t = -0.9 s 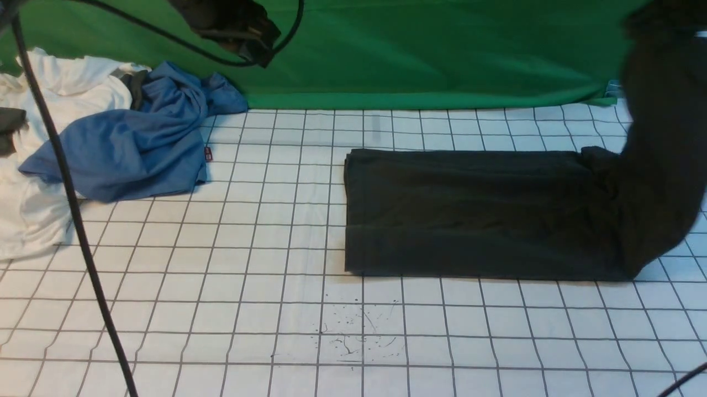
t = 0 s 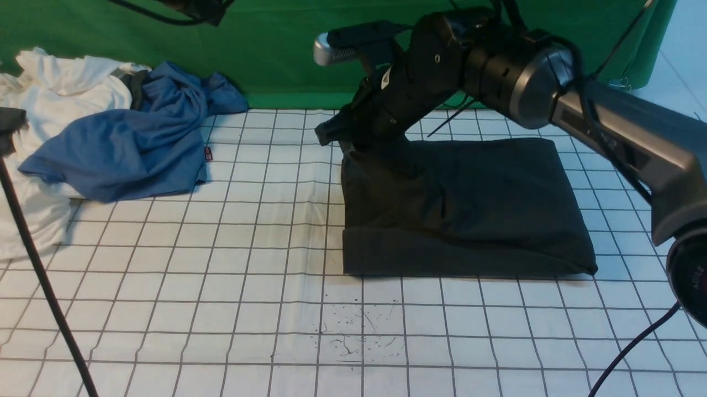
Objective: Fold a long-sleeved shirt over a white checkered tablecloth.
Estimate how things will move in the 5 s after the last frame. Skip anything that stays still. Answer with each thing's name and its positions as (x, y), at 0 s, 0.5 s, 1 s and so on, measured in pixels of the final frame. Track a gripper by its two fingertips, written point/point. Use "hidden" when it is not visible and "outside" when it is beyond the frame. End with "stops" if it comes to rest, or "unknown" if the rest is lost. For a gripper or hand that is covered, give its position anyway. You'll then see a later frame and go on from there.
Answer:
robot's left gripper: (210, 9)/(223, 15) (237, 16)/(250, 22) (254, 34)/(266, 40) (269, 51)/(281, 56) (351, 215)/(360, 223) (317, 165)/(328, 175) (156, 26)/(169, 34) (14, 305)/(18, 306) outside stops
robot's right gripper: (329, 131)/(339, 129) (403, 57)/(424, 48) (341, 218)/(341, 217) (417, 136)/(418, 136) (526, 222)/(527, 222) (541, 149)/(542, 149) outside outside outside outside outside

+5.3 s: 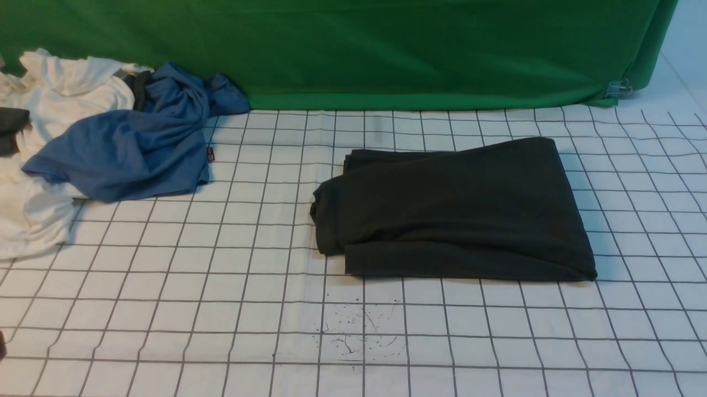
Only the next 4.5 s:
robot's left gripper: outside outside outside outside outside outside outside/(2, 369) outside stops

